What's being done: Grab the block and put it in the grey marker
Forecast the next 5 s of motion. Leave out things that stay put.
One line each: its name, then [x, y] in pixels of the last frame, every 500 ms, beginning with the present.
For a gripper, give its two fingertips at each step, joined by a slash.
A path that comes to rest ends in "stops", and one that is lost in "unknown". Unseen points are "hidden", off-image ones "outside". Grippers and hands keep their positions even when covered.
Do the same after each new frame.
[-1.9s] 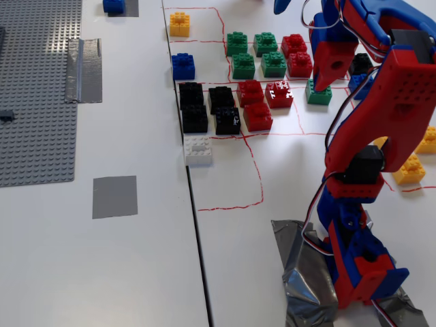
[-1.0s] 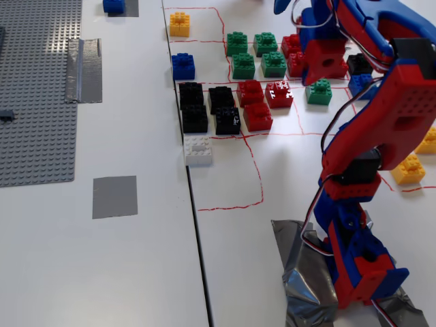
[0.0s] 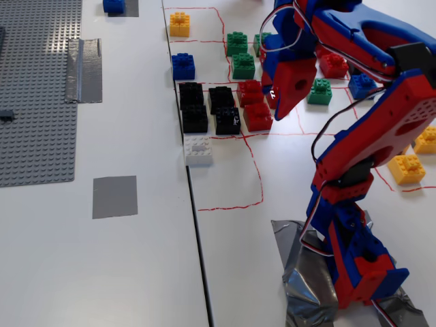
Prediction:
red block: [258, 117] [258, 117] [258, 117] [258, 117] [258, 117] [258, 115] [260, 113] [262, 105] [251, 78] [207, 96] [179, 129]
red and blue gripper: [277, 120]/[265, 91] [275, 124]/[262, 94] [273, 125]/[260, 95] [271, 127]/[259, 96] [267, 130]/[256, 100] [265, 130]/[254, 101] [266, 127]/[255, 101] [268, 118]/[256, 93] [262, 91]/[246, 69] [222, 108]/[197, 86] [195, 138]/[166, 120]

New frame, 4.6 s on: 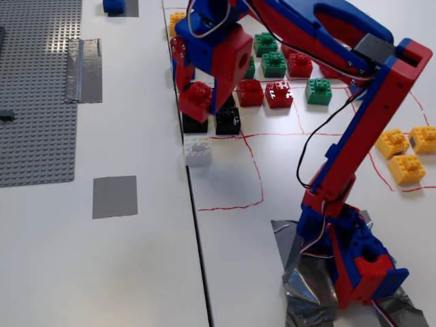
red block: [197, 102] [174, 135] [151, 169] [125, 195] [118, 198] stops
red and blue gripper: [213, 113]/[185, 92] [190, 145]/[161, 127] [168, 176]/[137, 162] [142, 201]/[110, 187] [135, 203]/[104, 190] [133, 202]/[101, 189] [131, 196]/[91, 179] [149, 153]/[142, 147] [211, 106]/[206, 99] [273, 70]/[270, 65] [310, 77]/[308, 72]

